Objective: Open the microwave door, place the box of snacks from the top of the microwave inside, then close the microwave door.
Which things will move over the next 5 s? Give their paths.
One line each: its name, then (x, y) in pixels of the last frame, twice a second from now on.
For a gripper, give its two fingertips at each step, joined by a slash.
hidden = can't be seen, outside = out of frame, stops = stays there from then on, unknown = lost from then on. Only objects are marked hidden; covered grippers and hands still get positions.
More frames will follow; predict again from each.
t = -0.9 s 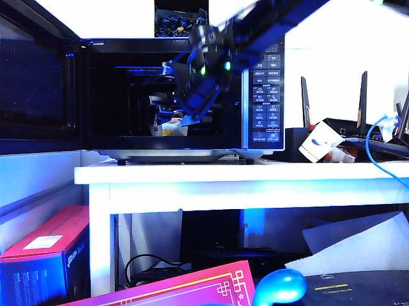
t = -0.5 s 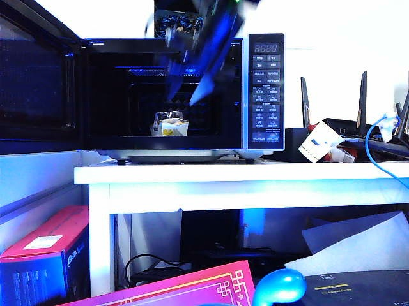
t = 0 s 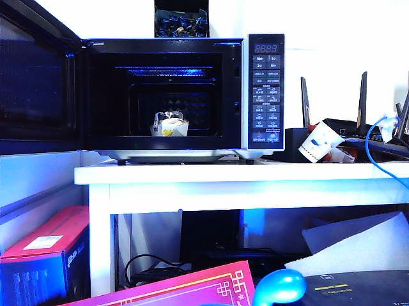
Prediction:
black microwave door: (36, 82) (36, 82) (36, 82) (37, 81) (54, 80) (115, 81) (155, 86) (156, 88) (158, 89) stops
robot's left gripper: outside outside outside outside (28, 13)/(28, 13) outside outside (196, 24)/(196, 24) (221, 24)/(221, 24) (214, 39)/(214, 39) (214, 57)/(214, 57)

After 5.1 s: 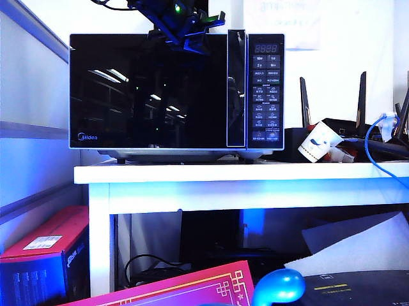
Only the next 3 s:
robot's left gripper: (210, 57)/(210, 57) outside outside outside outside outside outside

